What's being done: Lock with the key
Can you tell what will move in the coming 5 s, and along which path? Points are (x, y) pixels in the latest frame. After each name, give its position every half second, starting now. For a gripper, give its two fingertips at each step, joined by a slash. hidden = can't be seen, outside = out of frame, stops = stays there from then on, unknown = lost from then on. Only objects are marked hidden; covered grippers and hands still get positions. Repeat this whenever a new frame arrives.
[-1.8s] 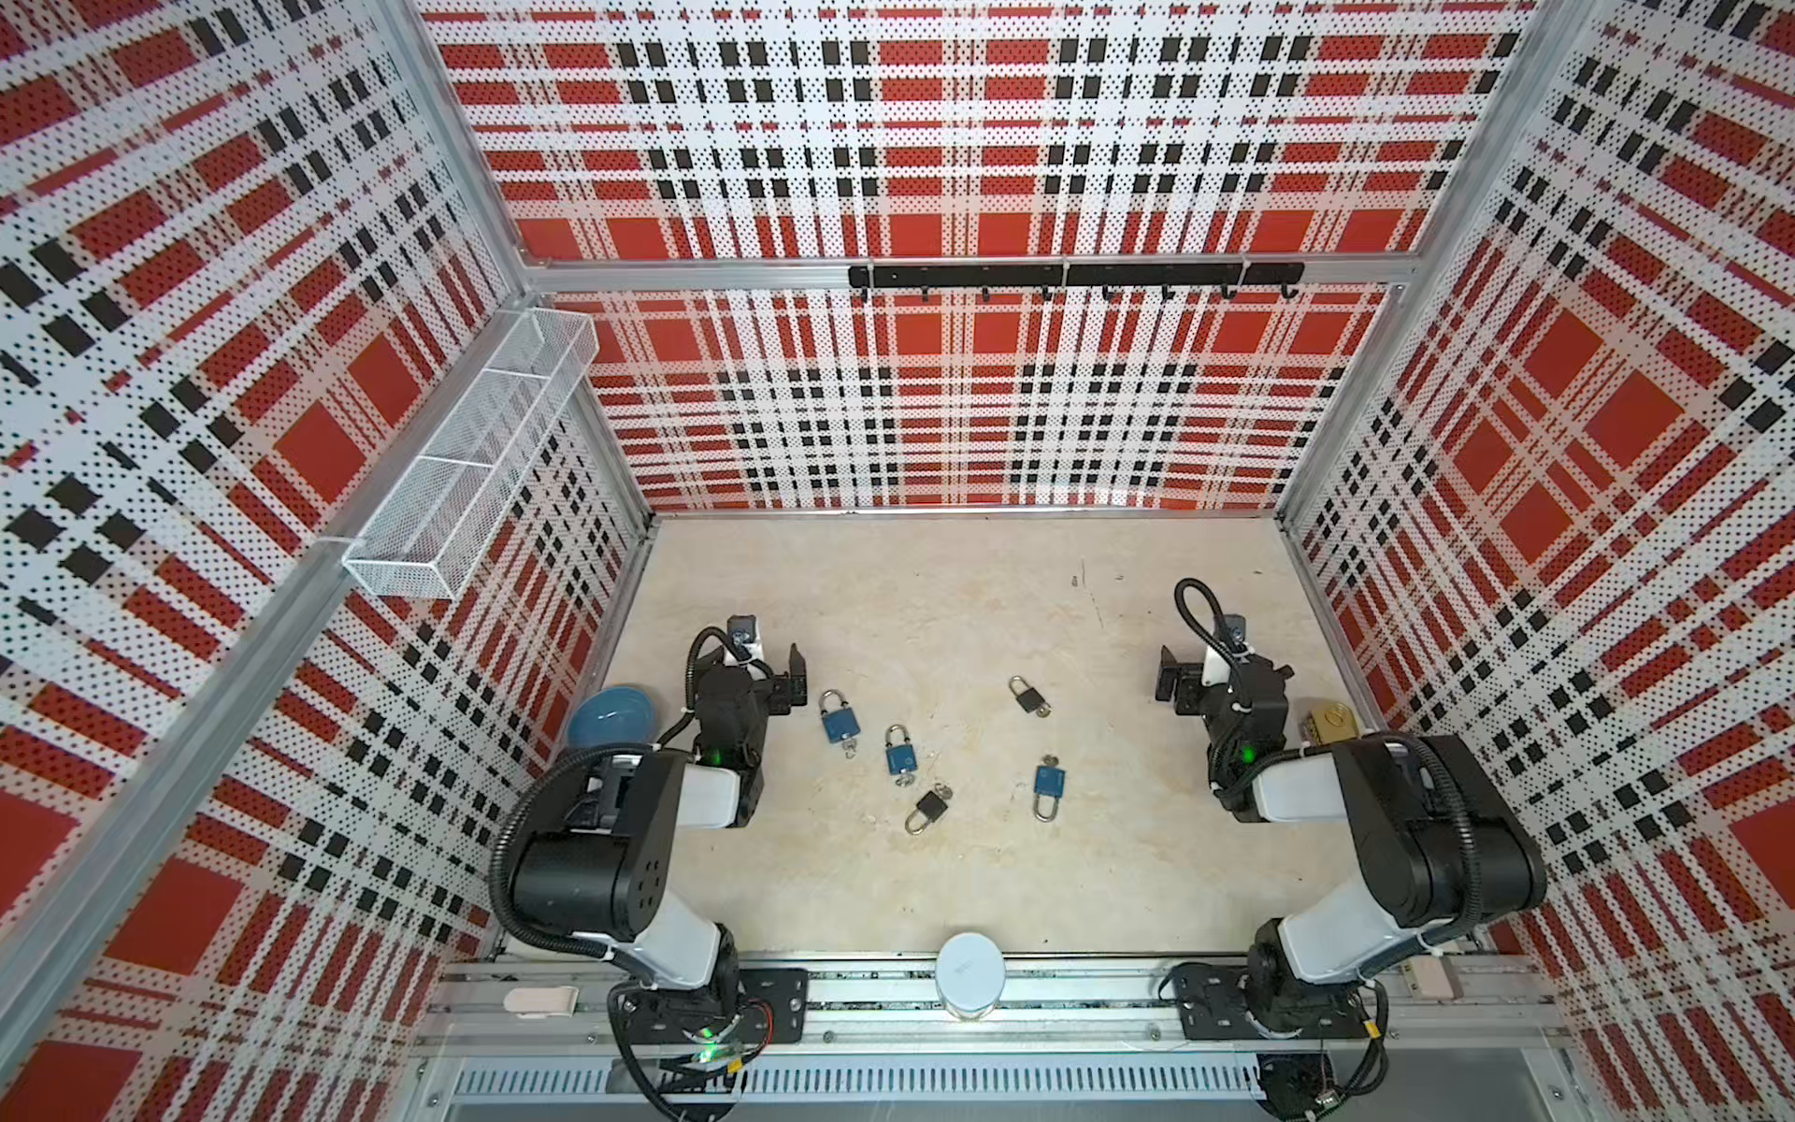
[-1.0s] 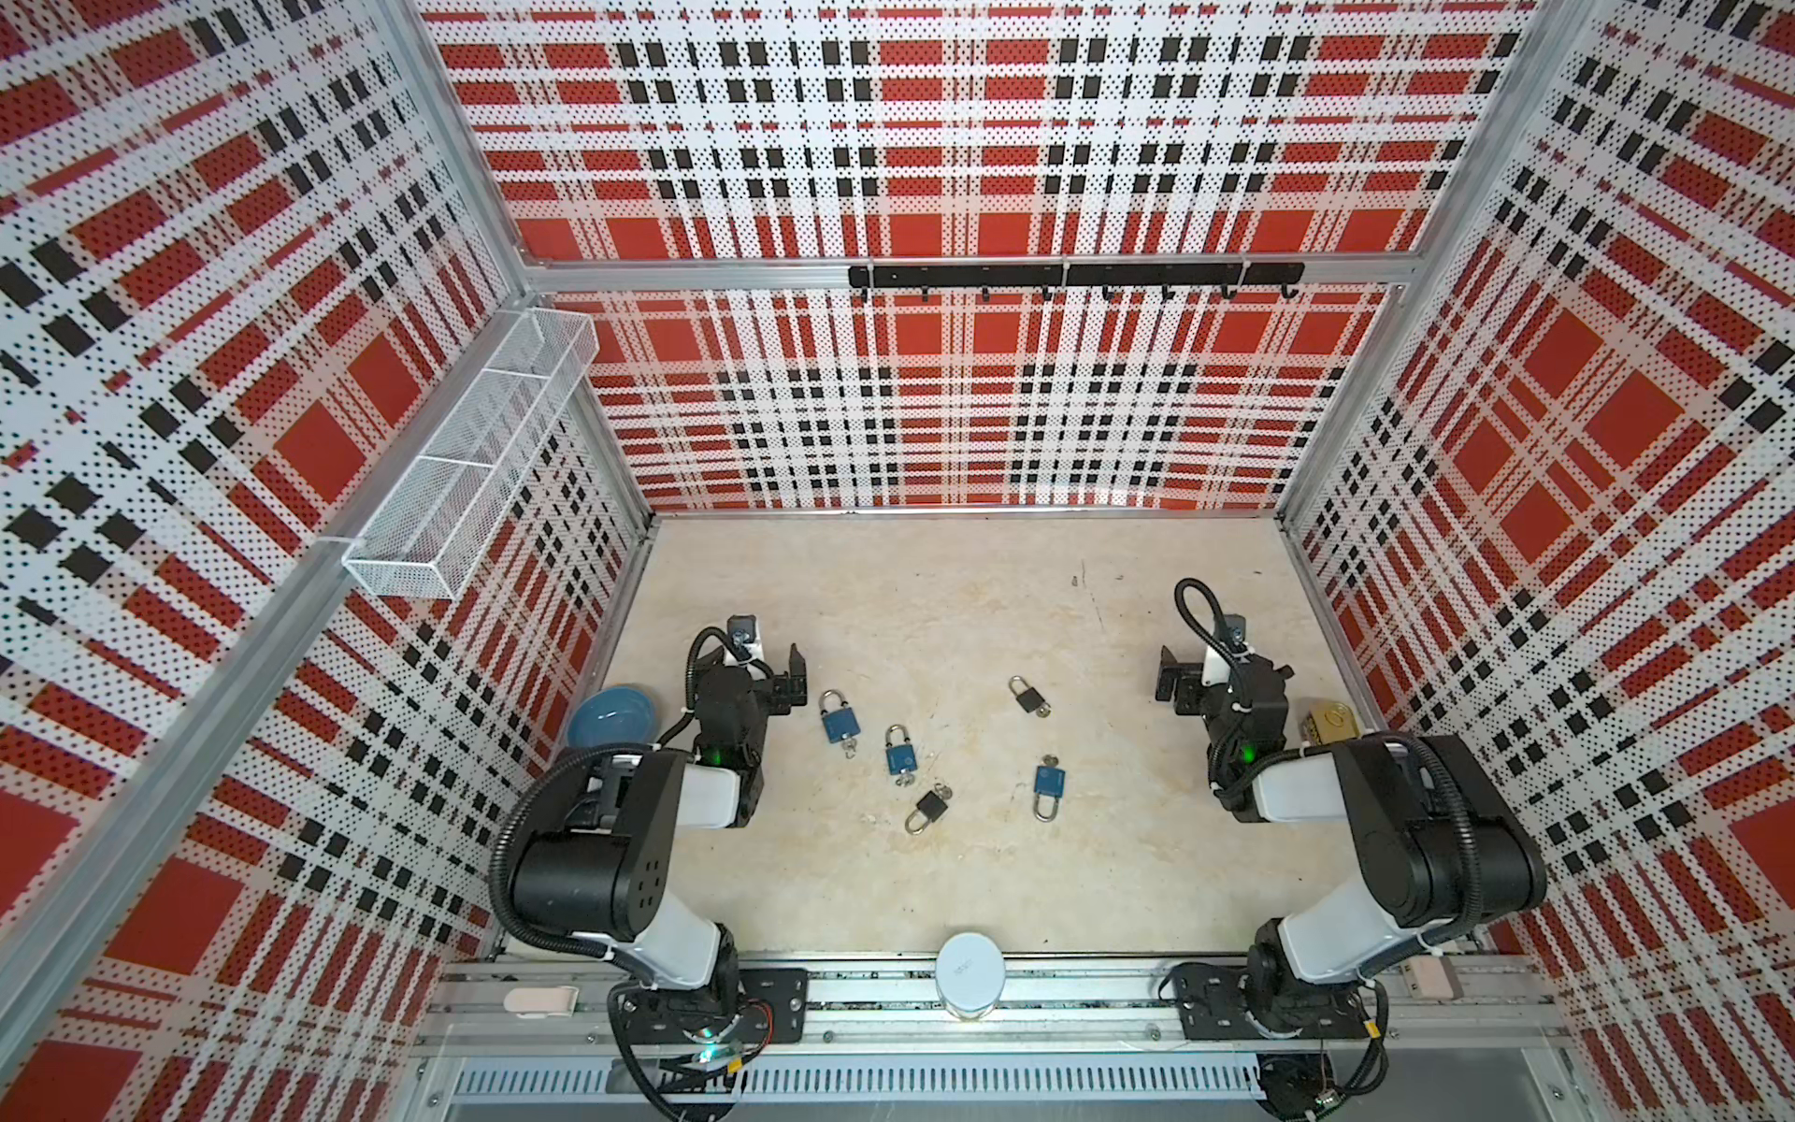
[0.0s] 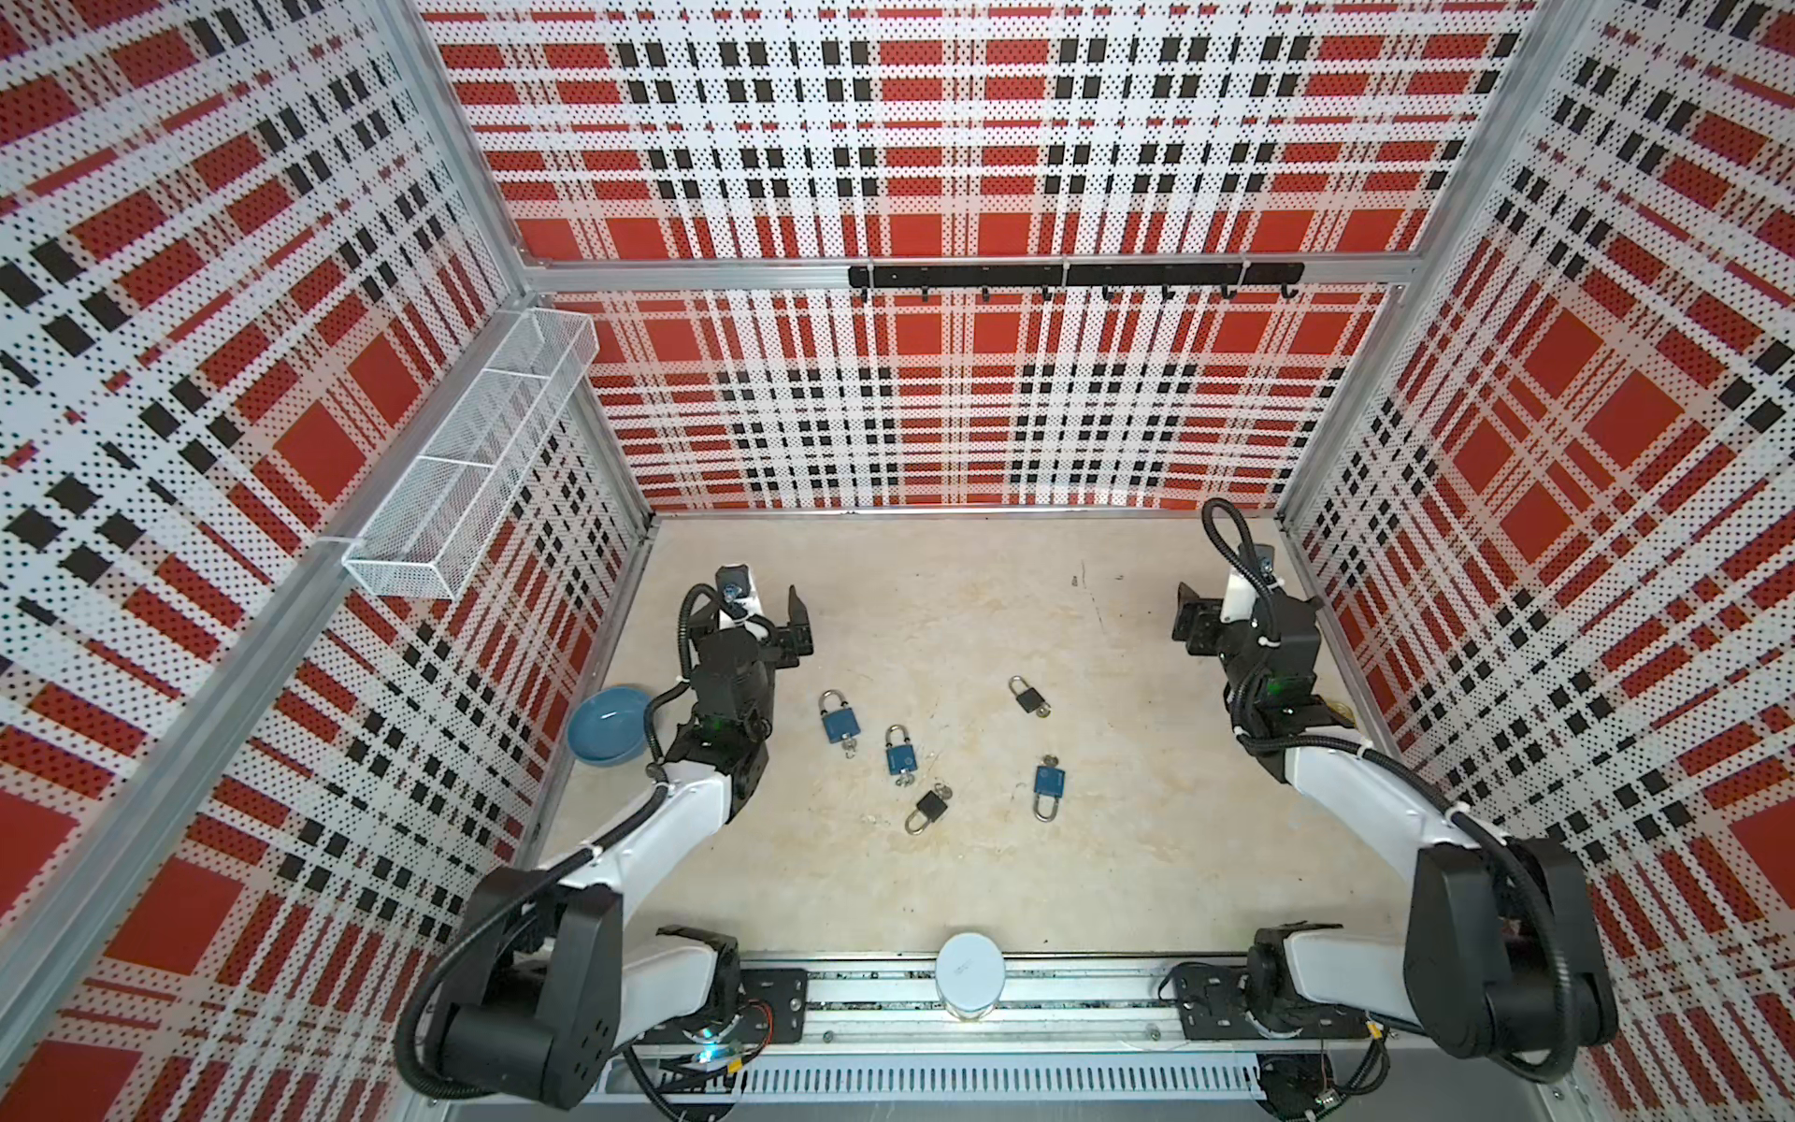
robot's left gripper: (724, 598)/(791, 591) (766, 616)/(829, 607) (754, 631)/(812, 617) (750, 642)/(807, 627) (743, 649)/(799, 632) (740, 649)/(797, 632) (739, 650)/(796, 632) (738, 650)/(794, 633) (736, 650)/(792, 632) (743, 651)/(799, 635) (799, 652)/(844, 647)
robot's right gripper: (1178, 587)/(1237, 588) (1079, 666)/(1124, 655) (1033, 671)/(1063, 660) (1014, 695)/(1040, 683) (1017, 705)/(1039, 694) (1016, 700)/(1034, 690) (1017, 700)/(1037, 689) (1017, 703)/(1039, 691) (1021, 701)/(1036, 693) (1025, 691)/(1040, 683) (1012, 689)/(1027, 679)

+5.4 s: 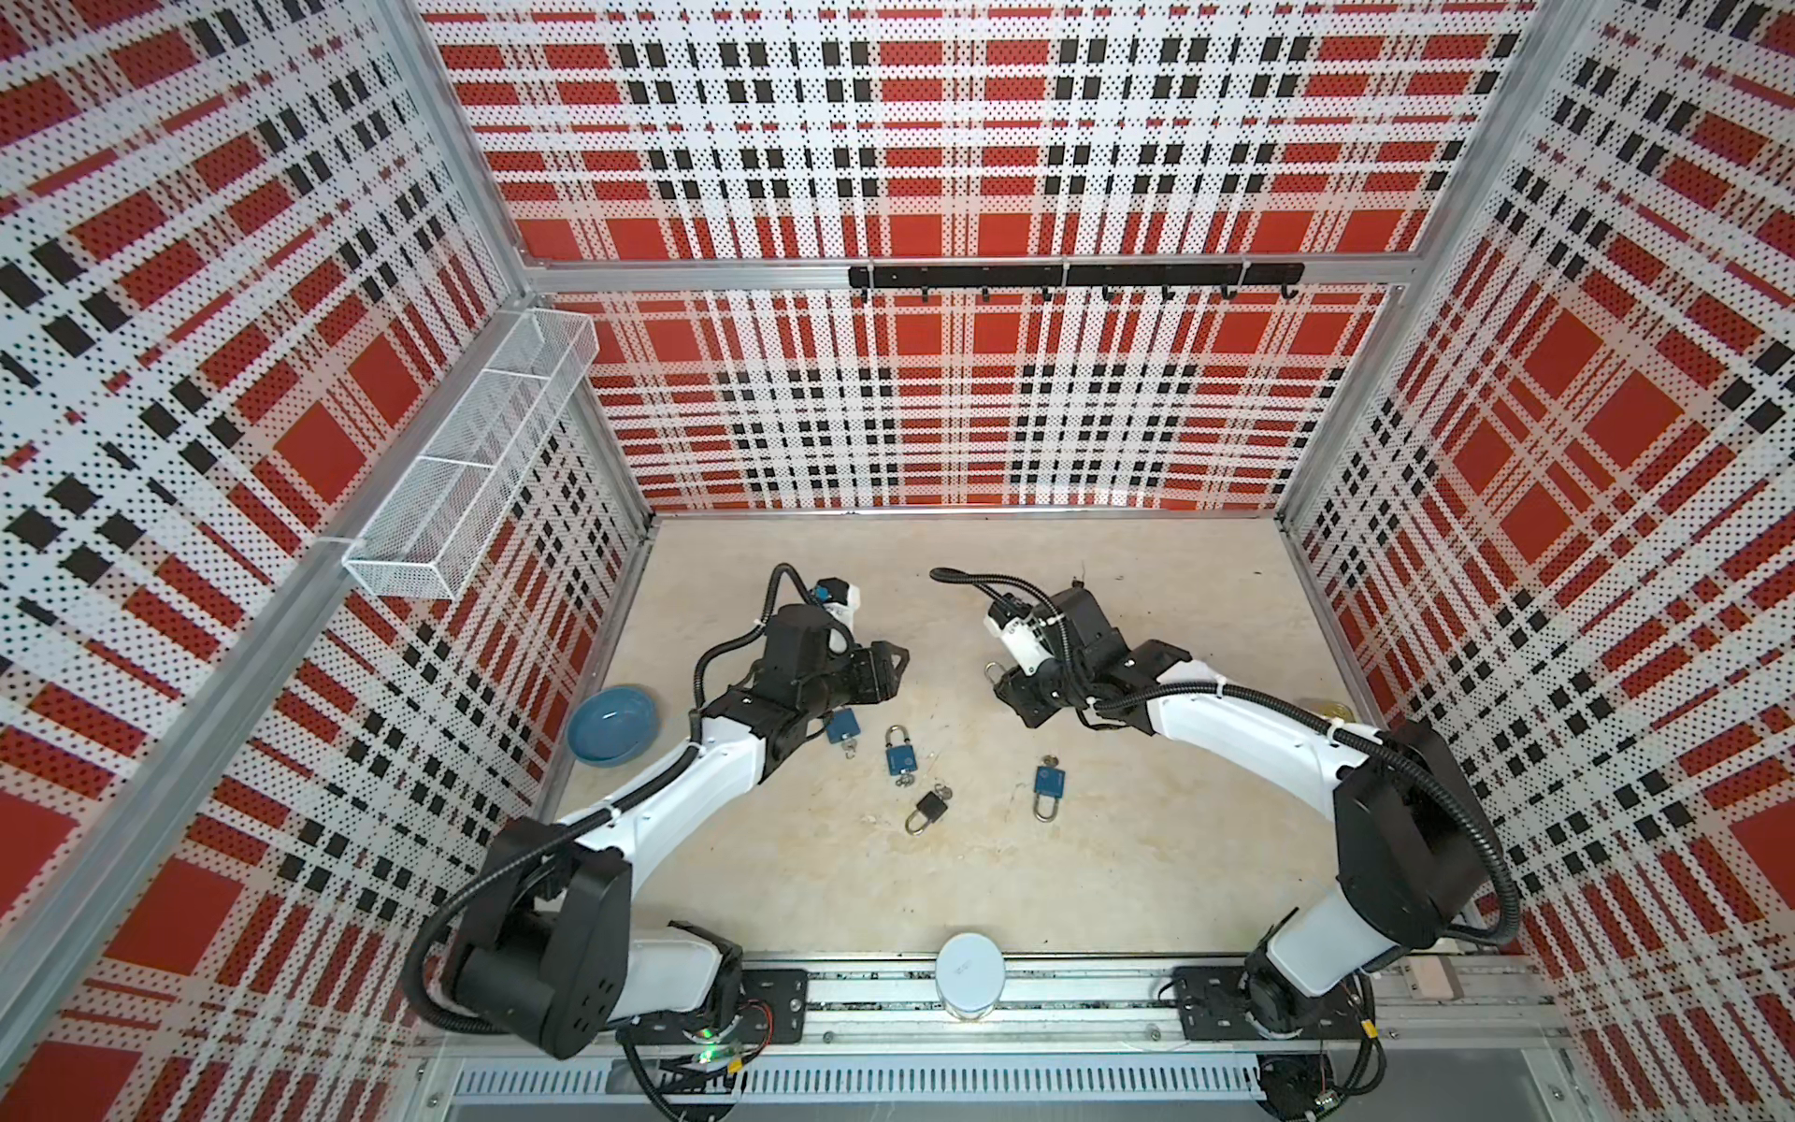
black padlock: (1004, 684) (997, 684) (993, 684) (993, 684) (993, 684) (993, 683) (993, 682) (984, 665) (971, 637) stops
robot's left gripper: (874, 658)/(908, 656) (943, 663)/(968, 660) (966, 659)/(982, 657) (968, 663)/(984, 660) (974, 668)/(985, 665) (979, 667)/(986, 666) (984, 666)/(985, 666) (974, 661)/(975, 660) (956, 611)/(957, 611) stops
robot's right gripper: (997, 692)/(1011, 681) (983, 694)/(997, 682) (983, 693)/(997, 681) (983, 693)/(997, 682) (982, 693)/(996, 681) (982, 692)/(996, 681) (985, 693)/(999, 682) (976, 676)/(1003, 655) (1004, 653)/(1021, 640) (998, 635)/(1011, 618) (983, 633)/(992, 621)

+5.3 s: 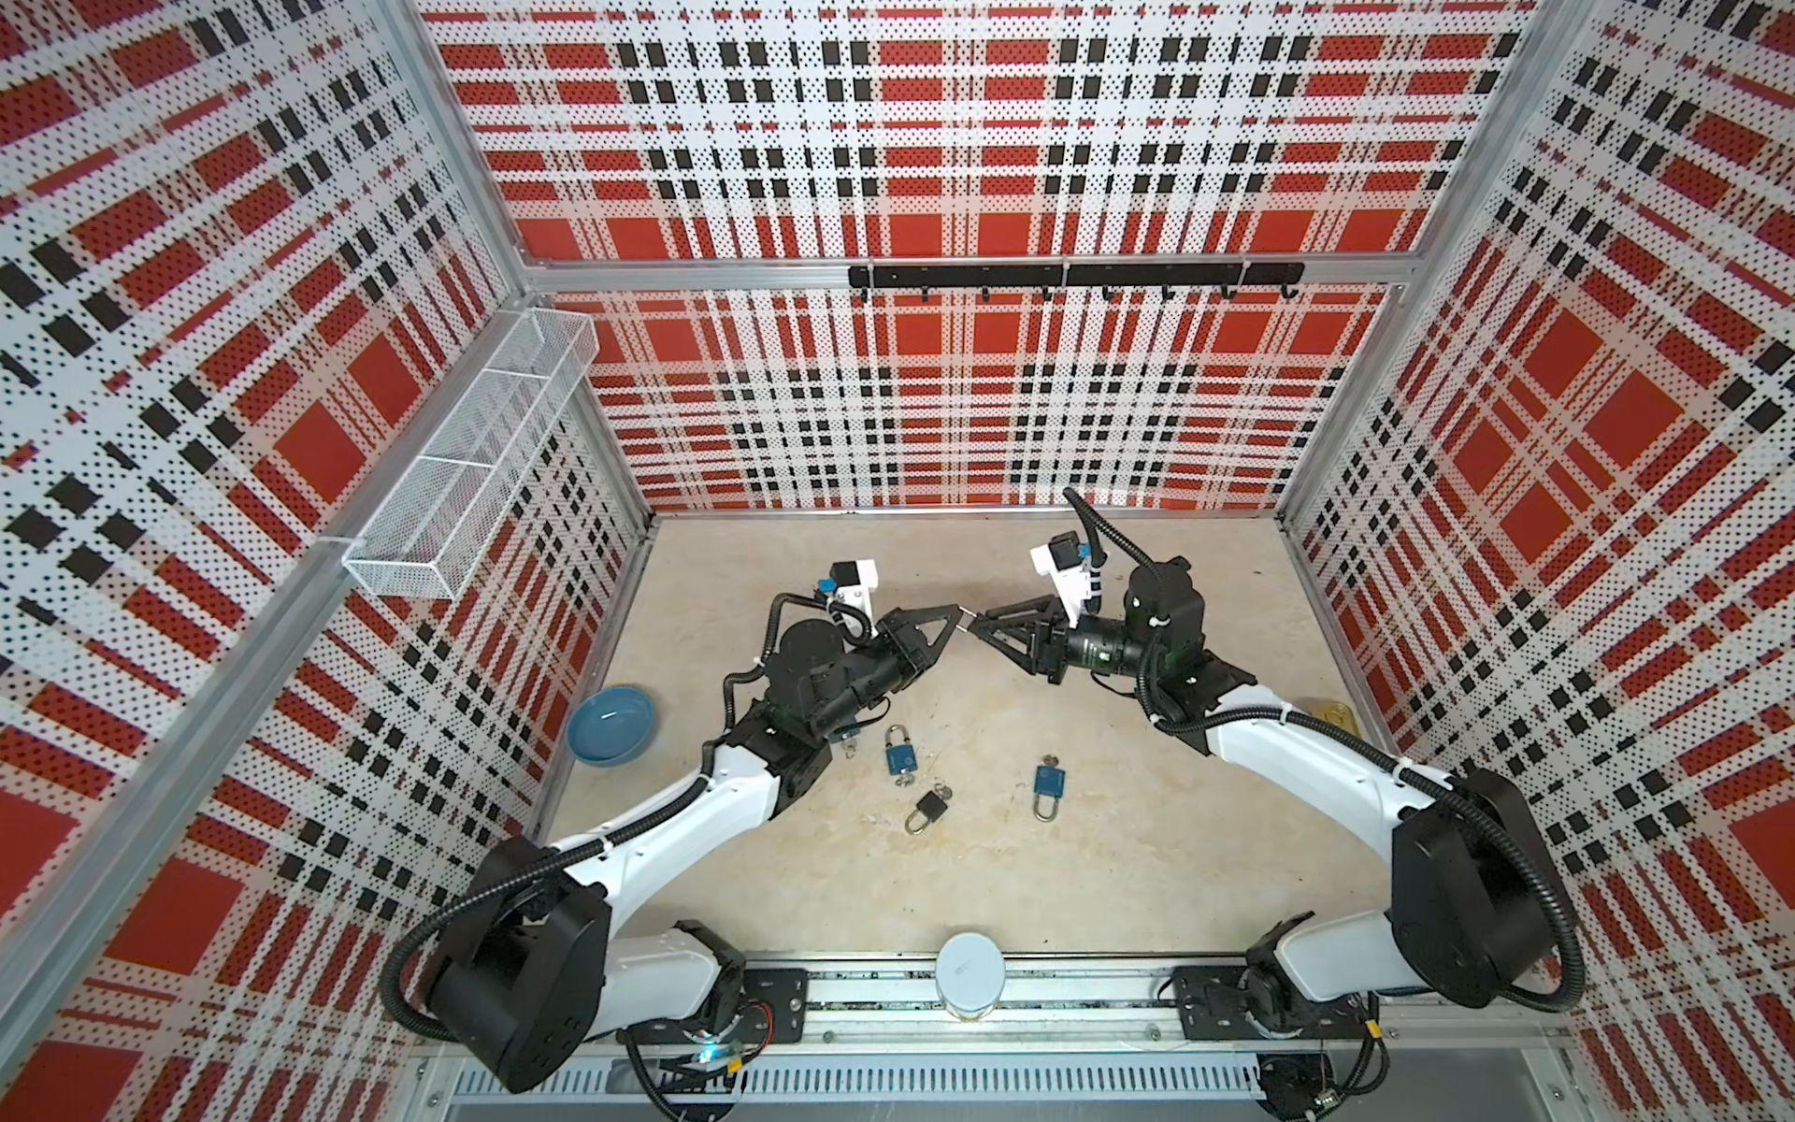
robot's left gripper: (958, 613)/(959, 611) (959, 610)/(959, 609) (959, 610)/(960, 609) (959, 612)/(960, 611) (943, 611)/(951, 607) (964, 623)/(971, 622) (966, 642)/(969, 642) stops
robot's right gripper: (976, 630)/(984, 620) (973, 636)/(980, 626) (974, 631)/(978, 624) (974, 635)/(977, 631) (987, 653)/(990, 649) stops

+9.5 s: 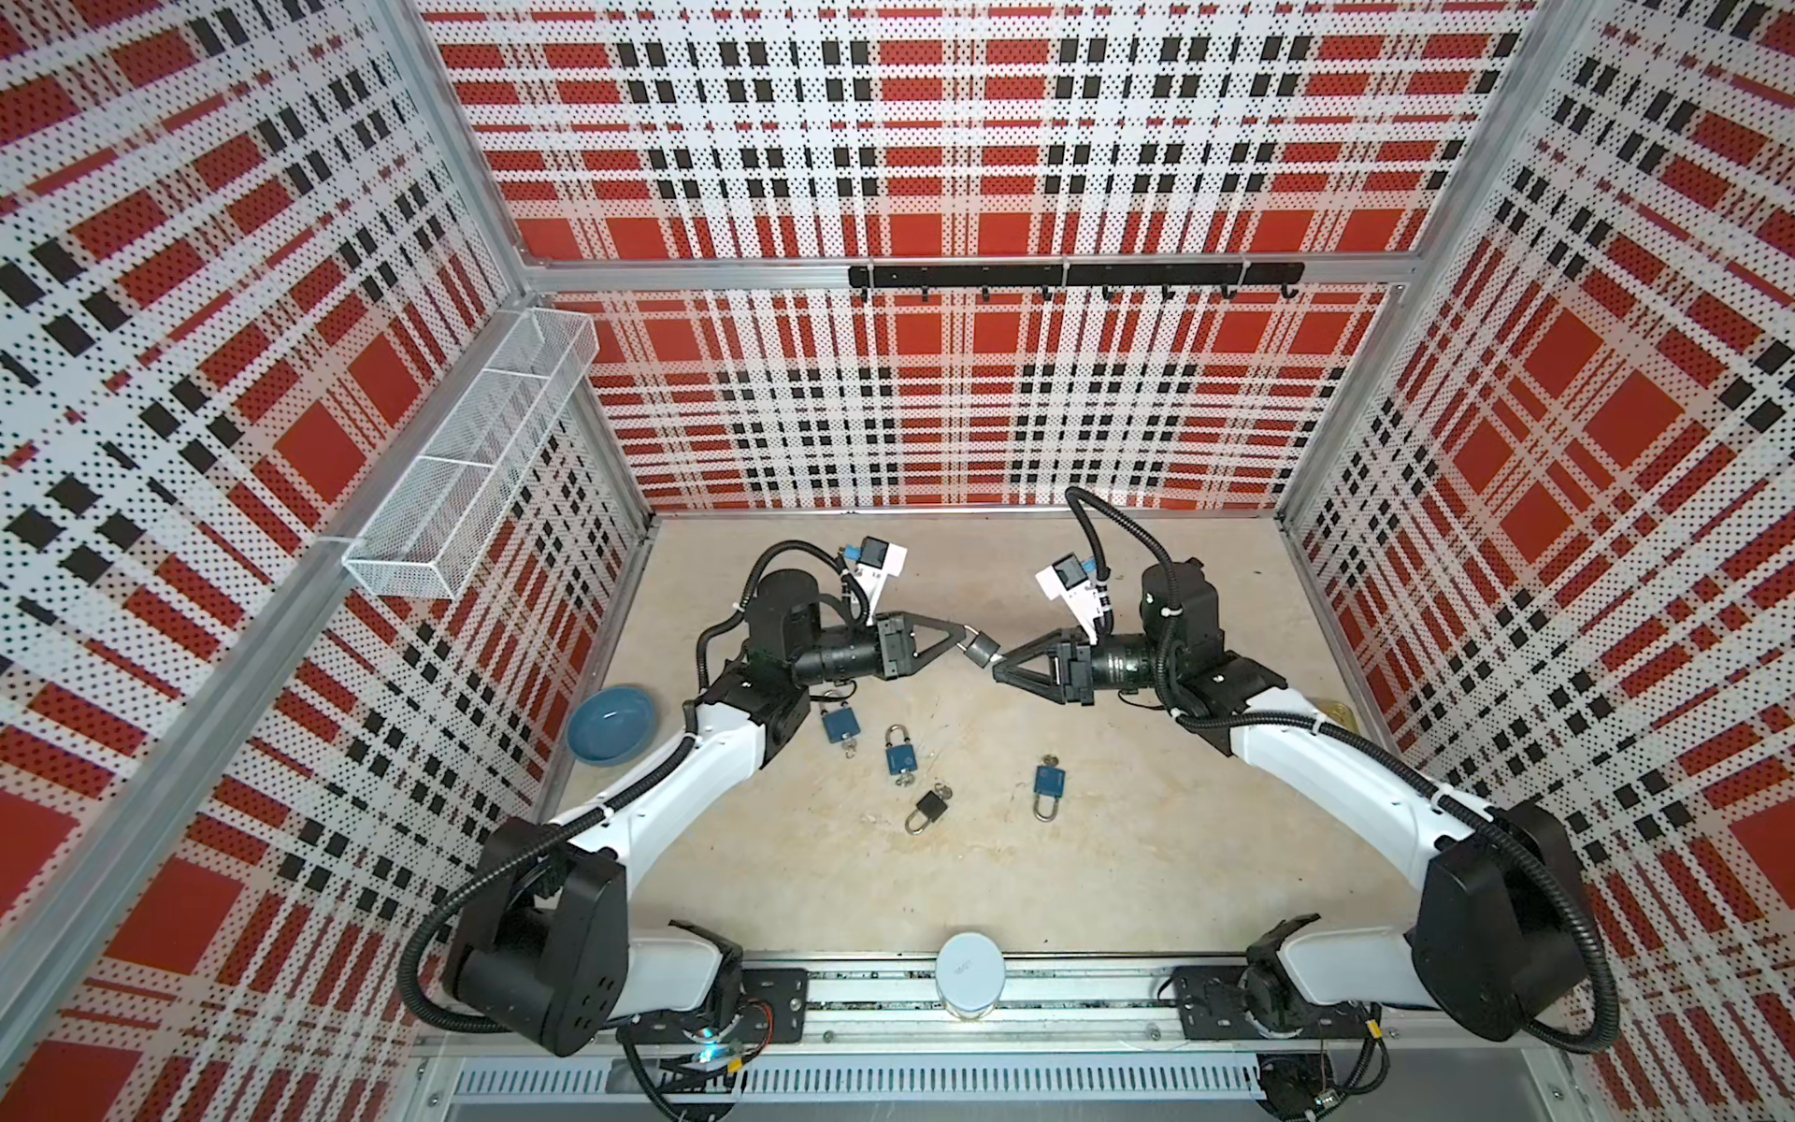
black padlock: (979, 648) (979, 648) (979, 647) (979, 645) (981, 652) (976, 646) (962, 626) (1035, 684) (1041, 687) stops
small silver key: (996, 662) (996, 662) (996, 662) (996, 662) (1000, 666) (1019, 667) (1057, 665) (1088, 654) (1091, 656) (1093, 661) (1094, 675)
robot's left gripper: (960, 632)/(961, 632) (961, 635)/(962, 635) (965, 634)/(966, 635) (965, 632)/(966, 633) (960, 635)/(961, 635) (958, 638)/(959, 638) (947, 615)/(948, 616) (1023, 668)/(1024, 668) (1037, 671)/(1038, 671) (1033, 687)/(1035, 688) (1026, 682)/(1040, 683)
robot's right gripper: (993, 673)/(996, 666) (995, 669)/(996, 666) (996, 665)/(997, 664) (994, 666)/(994, 665) (1002, 667)/(1002, 667) (1011, 666)/(1011, 666) (1069, 673)/(1069, 673) (1094, 659)/(1095, 659) (1097, 661)/(1098, 661) (1096, 663)/(1097, 663) (1098, 682)/(1099, 683)

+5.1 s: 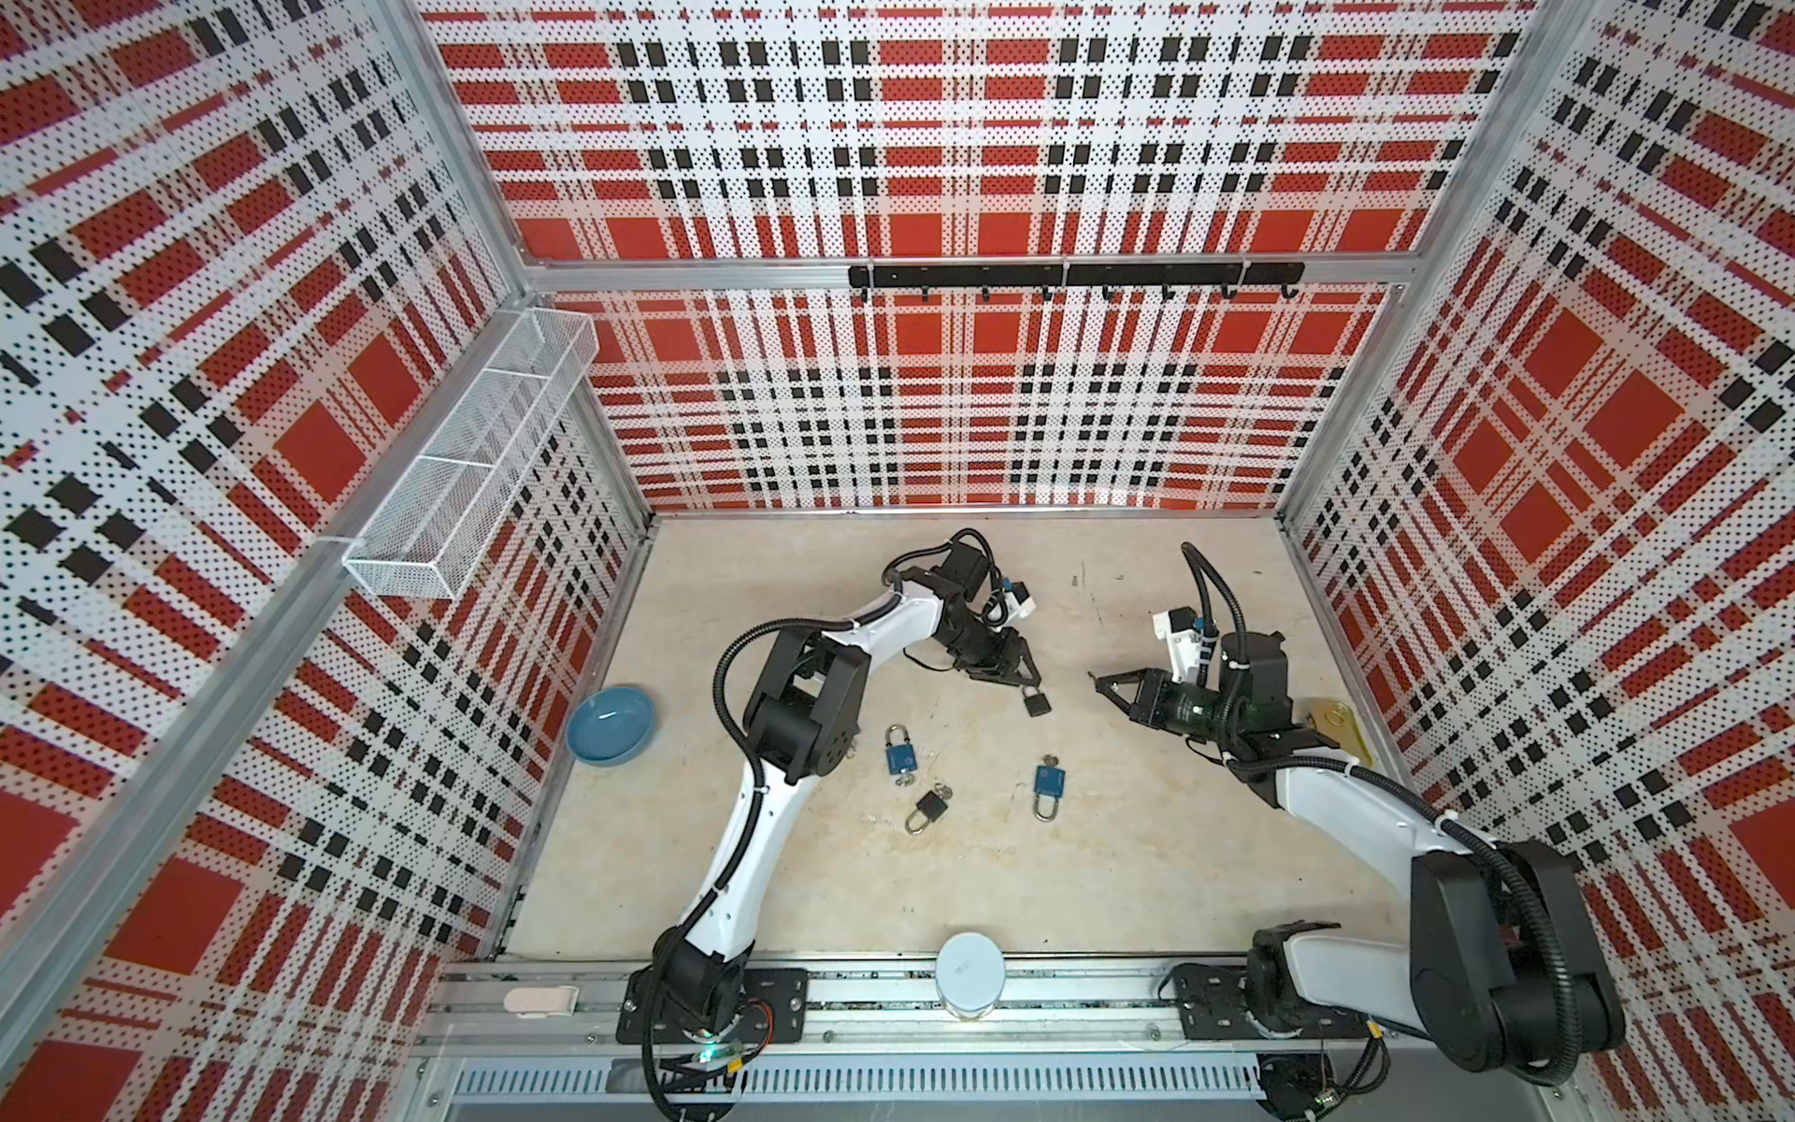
small silver key: (1094, 679) (1072, 700) (1064, 693) (1057, 685) (1057, 686) (1057, 687) (1057, 687) (1057, 687) (1057, 687) (1057, 687) hidden
robot's left gripper: (1024, 682)/(1040, 683) (993, 644)/(1011, 642) (975, 604)/(994, 602) (960, 607)/(979, 605) (959, 612)/(977, 610) (957, 617)/(975, 615) (956, 644)/(978, 645) (928, 674)/(951, 675) (916, 673)/(938, 672) (899, 667)/(921, 666) (893, 669)/(914, 667)
robot's right gripper: (1097, 684)/(1098, 684) (1076, 709)/(1077, 709) (1065, 696)/(1066, 696) (1056, 682)/(1057, 683) (1052, 688)/(1062, 690) (1061, 693)/(1073, 697) (1070, 703)/(1085, 704) (1074, 777)/(1083, 775) (1071, 809)/(1071, 809) (1016, 794)/(1016, 794) (1011, 752)/(1027, 746)

